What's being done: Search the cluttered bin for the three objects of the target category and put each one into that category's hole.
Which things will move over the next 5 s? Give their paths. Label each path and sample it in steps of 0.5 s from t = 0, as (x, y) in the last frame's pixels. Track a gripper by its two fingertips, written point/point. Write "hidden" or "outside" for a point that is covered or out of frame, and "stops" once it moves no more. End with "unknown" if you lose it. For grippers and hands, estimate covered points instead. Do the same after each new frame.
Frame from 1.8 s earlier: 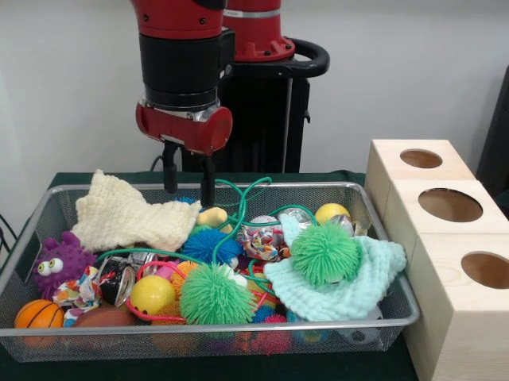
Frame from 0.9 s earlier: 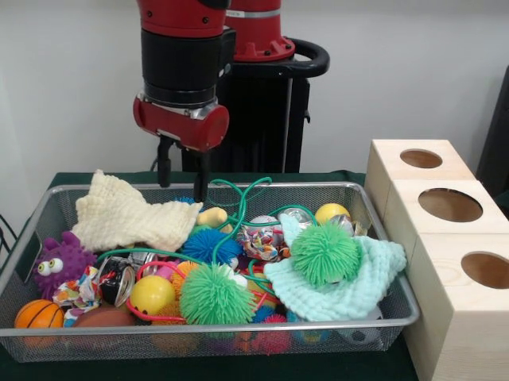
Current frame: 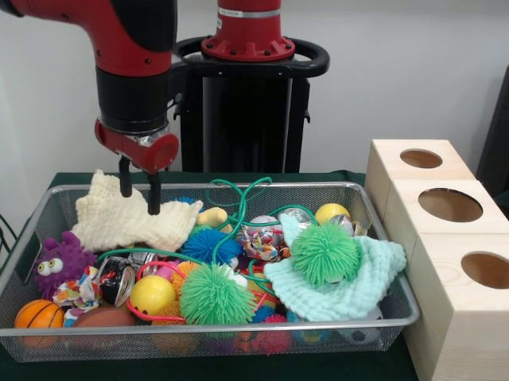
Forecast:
cream cloth: (131, 217) (131, 217) (131, 217) (131, 217) (130, 216) (128, 215) (125, 216) (123, 219) (123, 218) (129, 205) (146, 183)
gripper: (148, 212)/(127, 199) (141, 236)/(120, 223) (145, 242)/(125, 229) (169, 237)/(148, 225) (191, 222)/(170, 210) (184, 203)/(164, 190) (177, 205)/(157, 191) (150, 229)/(141, 223) (132, 226)/(132, 226) (130, 186)/(130, 186) (164, 140)/(164, 140)

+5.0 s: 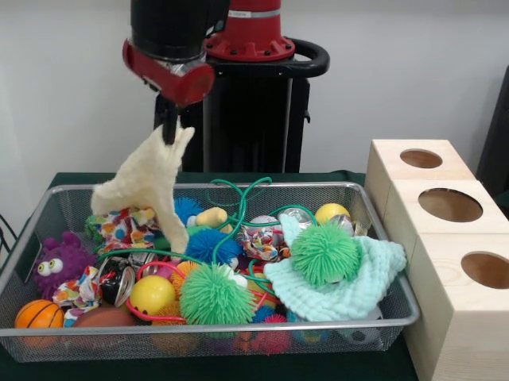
cream cloth: (146, 183) (250, 161) (306, 114) (339, 94) (375, 117) (421, 154) (483, 205) (507, 210) (507, 167) (507, 129) (485, 112)
crumpled polka-dot paper: (127, 228) (166, 227) (173, 227) stops
gripper: (165, 140)/(165, 140) (255, 84)/(255, 84) outside outside outside outside outside outside outside outside outside

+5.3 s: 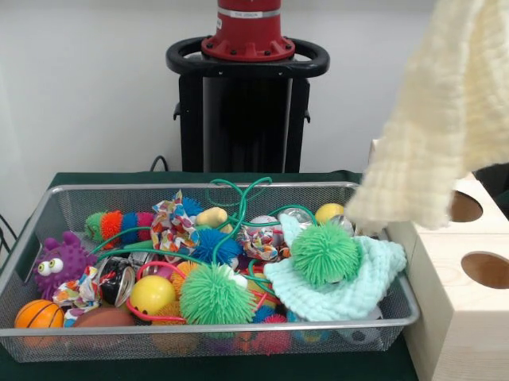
cream cloth: (449, 107) (345, 117) (327, 109) (322, 113) (308, 116) (282, 107) (272, 120) (273, 129) (281, 135) (283, 137) (274, 148)
gripper: outside outside (340, 5)/(340, 5) (334, 10)/(334, 10) (319, 14)/(319, 14) (293, 17)/(293, 17) (279, 29)/(279, 29) (283, 47)/(283, 47) (290, 54)/(290, 54) (290, 58)/(290, 58) (280, 67)/(280, 67)

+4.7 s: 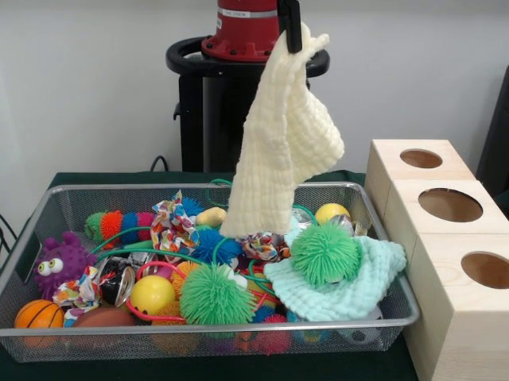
cream cloth: (279, 139) (270, 154) (281, 265) stops
gripper: (286, 60)/(286, 60) (282, 72)/(276, 69) (293, 78)/(272, 68) (287, 81)/(265, 70) (231, 118)/(210, 106) (142, 170)/(116, 159) (128, 215)/(99, 207) (179, 248)/(145, 246) (231, 235)/(196, 245) (213, 215)/(181, 228) (219, 207)/(189, 219)

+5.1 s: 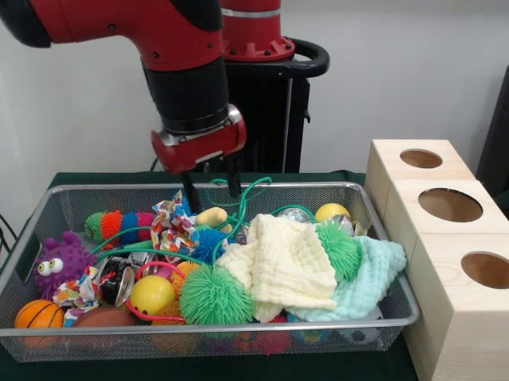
crumpled polka-dot paper: (173, 227) (173, 227) (173, 227) (173, 226) (174, 228) (181, 234) (189, 228) (191, 201) (218, 168) (279, 161) (319, 162)
gripper: (227, 208)/(198, 220) (239, 219)/(215, 232) (200, 216)/(176, 226) (172, 204)/(147, 212) (190, 214)/(166, 223) (204, 239)/(193, 245) (205, 242)/(205, 242) (208, 216)/(208, 216) (230, 181)/(230, 181) (300, 179)/(300, 179) (334, 180)/(334, 180)

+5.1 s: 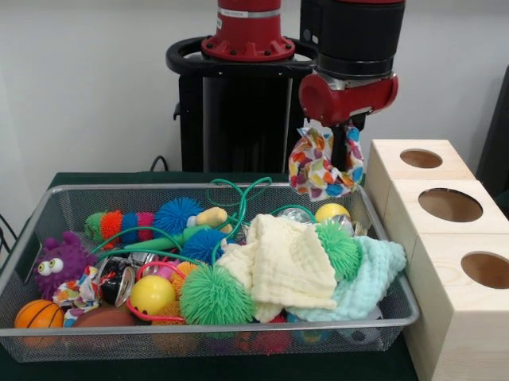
crumpled polka-dot paper: (325, 162) (352, 199) (383, 226) (468, 236) (507, 241) hidden (507, 257) (507, 252) (506, 251) (507, 251) (507, 246)
gripper: (338, 183)/(338, 183) (365, 225)/(365, 225) (397, 258)/(397, 258) (476, 274)/(476, 274) outside outside outside outside outside outside outside

